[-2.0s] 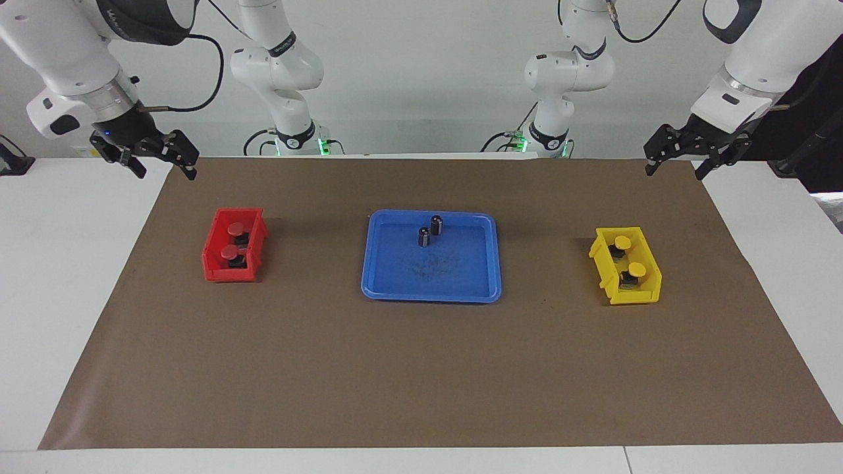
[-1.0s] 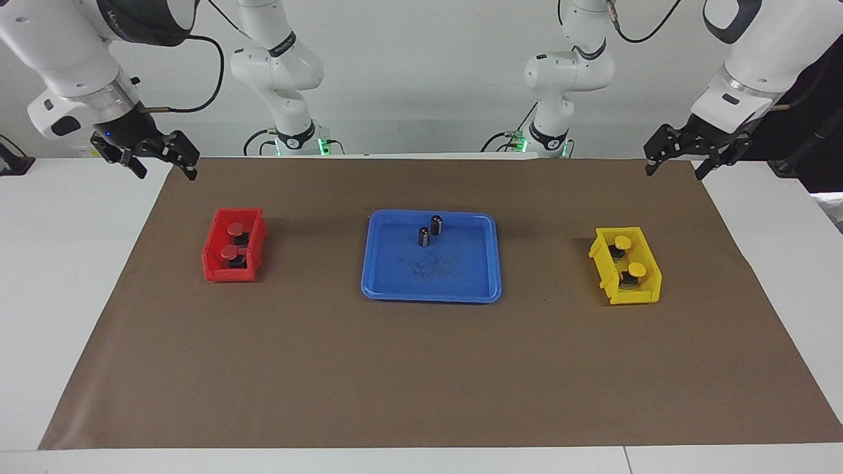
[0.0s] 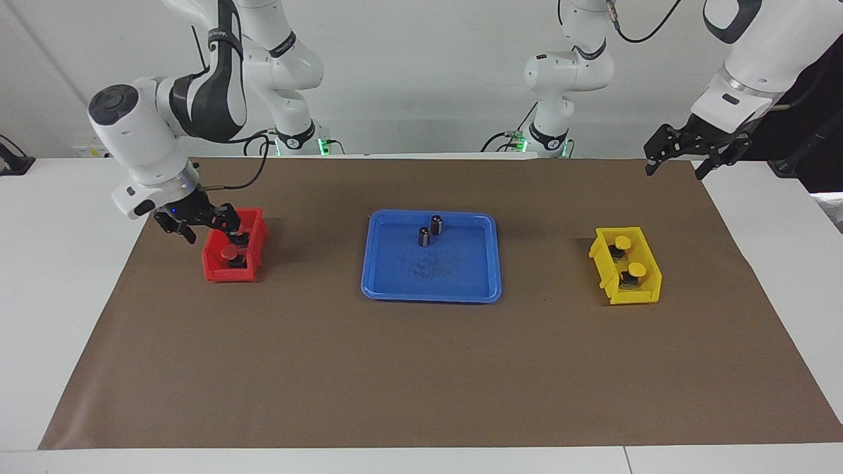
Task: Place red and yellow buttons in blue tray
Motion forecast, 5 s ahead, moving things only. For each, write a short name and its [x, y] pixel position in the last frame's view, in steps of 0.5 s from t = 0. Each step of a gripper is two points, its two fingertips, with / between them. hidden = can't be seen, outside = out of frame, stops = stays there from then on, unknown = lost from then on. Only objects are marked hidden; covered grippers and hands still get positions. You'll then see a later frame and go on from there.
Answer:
red push button: [232, 258] [232, 258] [232, 258] [232, 258] [232, 258] [232, 258] [231, 255] [229, 236] [337, 237] [423, 253] [425, 259]
robot's left gripper: [652, 172]/[698, 175] [652, 172]/[698, 175] [652, 172]/[698, 175] [652, 172]/[698, 175] [651, 171]/[697, 174] [653, 177]/[696, 178] [656, 191]/[697, 191] [650, 223]/[682, 222] [636, 259]/[664, 257] [630, 268]/[657, 265] [626, 270]/[654, 268]
robot's right gripper: [194, 241]/[232, 240] [208, 255]/[242, 254] [212, 257]/[243, 255] [213, 257]/[242, 255] [211, 257]/[239, 255] [214, 256]/[240, 254] [221, 256]/[237, 255] [202, 233]/[221, 231] [335, 232]/[354, 232] [413, 252]/[430, 253] [416, 257]/[432, 258]

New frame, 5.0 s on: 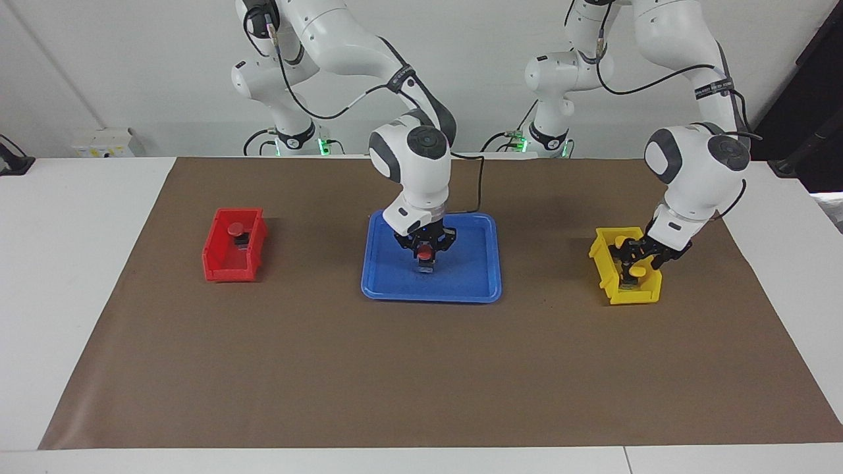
yellow push button: [632, 275] [633, 275] [635, 258] [545, 246] [467, 242] [459, 256] [458, 263] stops
robot's left gripper: [627, 270]/[654, 267] [624, 274]/[647, 272] [641, 254]/[658, 253] [541, 245]/[557, 244] [460, 240]/[475, 239] [453, 258]/[468, 257] [451, 260]/[469, 259] [453, 245]/[489, 241] [575, 212]/[615, 213] [637, 206]/[677, 207] [626, 232]/[656, 232]
robot's right gripper: [416, 257]/[432, 258] [411, 257]/[435, 259] [332, 237]/[360, 239] [230, 218]/[258, 216] [219, 232]/[244, 229] [220, 237]/[245, 233] [222, 237]/[247, 234] [221, 237]/[245, 233] [223, 236]/[246, 233] stops

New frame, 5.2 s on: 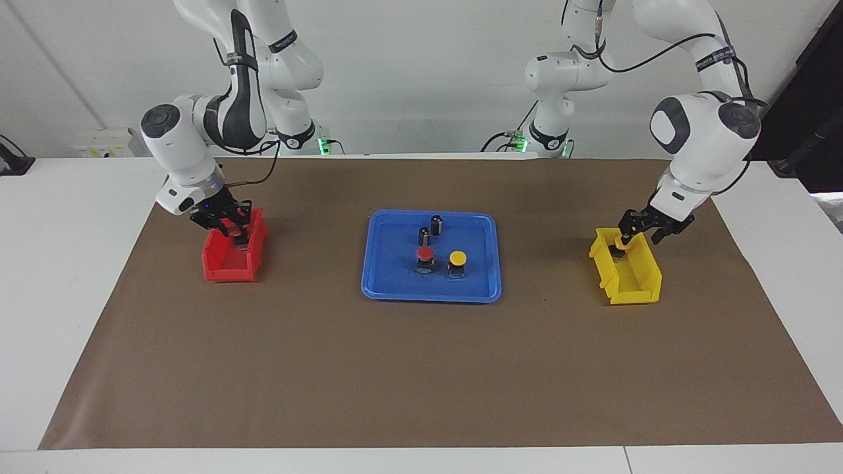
red push button: [237, 234] [228, 226] [293, 230] [384, 249] [390, 261] stops
yellow push button: [619, 248] [619, 248] [619, 248] [619, 248] [611, 243] [581, 229] [509, 235] [488, 254] [484, 263] stops
robot's left gripper: [626, 241]/[655, 241] [623, 250]/[650, 249] [619, 249]/[643, 249] [615, 247]/[637, 247] [619, 244]/[634, 244] [583, 224]/[601, 224] [494, 228]/[511, 229] [484, 253]/[499, 254] [476, 262]/[491, 262] [475, 264]/[494, 264] [475, 260]/[499, 259]
robot's right gripper: [228, 235]/[244, 233] [214, 225]/[232, 223] [275, 220]/[295, 219] [382, 251]/[400, 252] [381, 260]/[397, 261] [376, 258]/[394, 259] [331, 249]/[372, 253] [252, 191]/[296, 197] [150, 166]/[198, 168] stops

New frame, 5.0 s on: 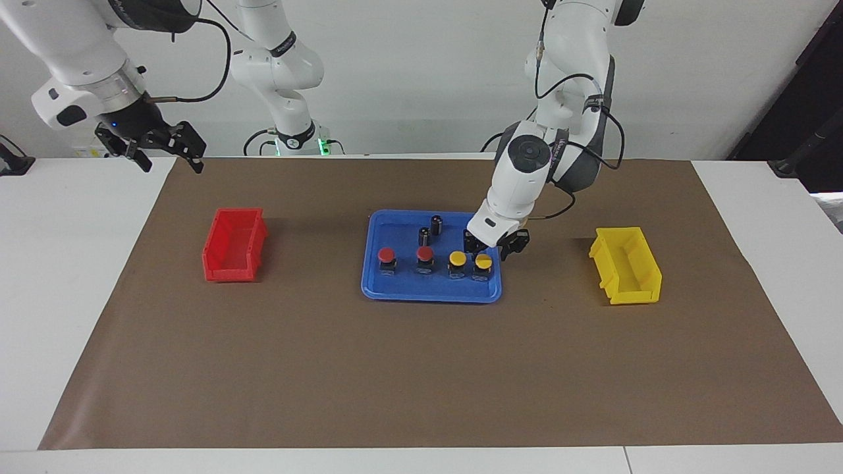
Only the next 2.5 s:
robot's left gripper: [475, 260]/[499, 260] [499, 250]/[537, 247] [575, 207]/[615, 202] [633, 188]/[674, 186] [657, 187]/[699, 185] [647, 203]/[689, 202]

